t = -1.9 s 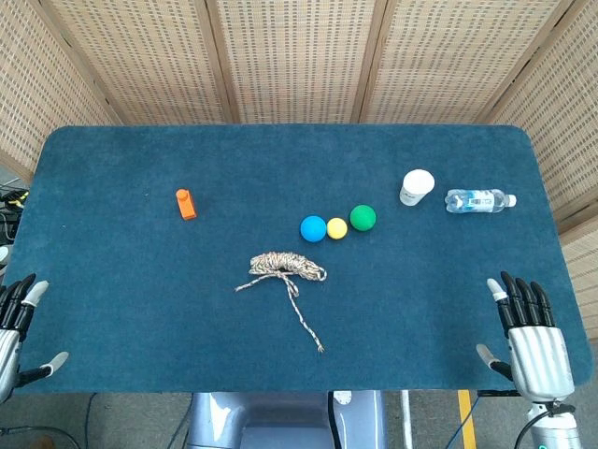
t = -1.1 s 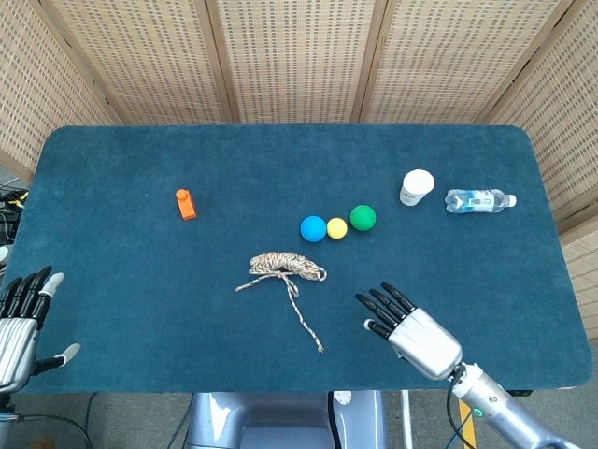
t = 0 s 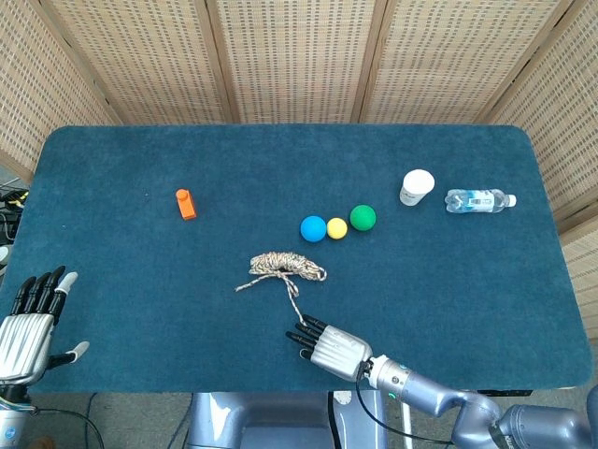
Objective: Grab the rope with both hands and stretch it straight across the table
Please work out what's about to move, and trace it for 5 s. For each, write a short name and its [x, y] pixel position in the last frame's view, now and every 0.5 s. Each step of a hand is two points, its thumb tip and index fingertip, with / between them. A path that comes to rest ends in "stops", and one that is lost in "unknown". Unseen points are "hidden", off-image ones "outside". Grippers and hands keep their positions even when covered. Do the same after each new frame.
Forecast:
left robot hand: [87, 343]/[76, 274] [87, 343]/[77, 274] [88, 344]/[77, 274] [87, 343]/[76, 274] [86, 343]/[76, 274] [87, 344]/[76, 274] [87, 344]/[76, 274] [88, 343]/[77, 273] [112, 329]/[105, 260] [176, 300]/[179, 260] [209, 294]/[212, 270]
right robot hand: [311, 356]/[302, 353] [316, 344]/[309, 340] [329, 314]/[322, 303] [332, 312]/[322, 299] [331, 313]/[321, 299] [331, 313]/[323, 302] [330, 313]/[325, 304] [328, 311]/[324, 304] [331, 307]/[327, 301] stops

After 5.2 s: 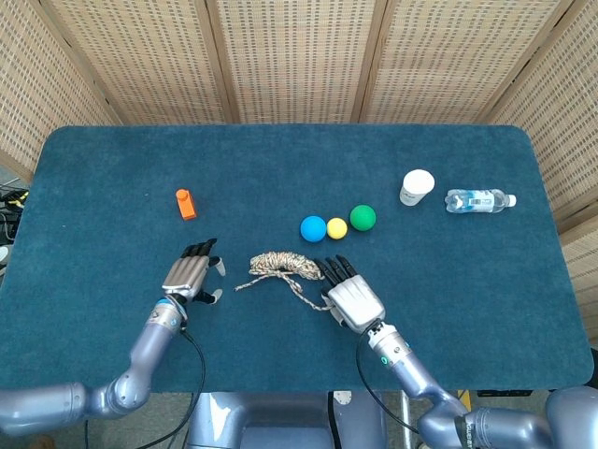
coiled beige rope: [287, 270] [287, 270] [287, 270] [287, 270] [287, 270] [287, 270] [286, 271] [274, 274] [243, 269] [262, 263] [267, 267]
left robot hand: [220, 292]/[223, 273] [233, 288]/[236, 275] [236, 289]/[239, 277] [239, 291]/[242, 280] [241, 293]/[243, 283] [241, 291]/[243, 285] [239, 289]/[241, 284] [219, 275]/[221, 269] [169, 253]/[171, 248] [139, 251]/[140, 246] [135, 258]/[134, 244]
right robot hand: [331, 310]/[328, 304] [330, 310]/[327, 304] [331, 310]/[328, 304] [333, 309]/[331, 302] [335, 308]/[333, 301] [337, 307]/[335, 301] [338, 306]/[335, 300] [345, 297]/[342, 291] [379, 273]/[376, 268] [418, 262]/[416, 256] [423, 266]/[421, 252]

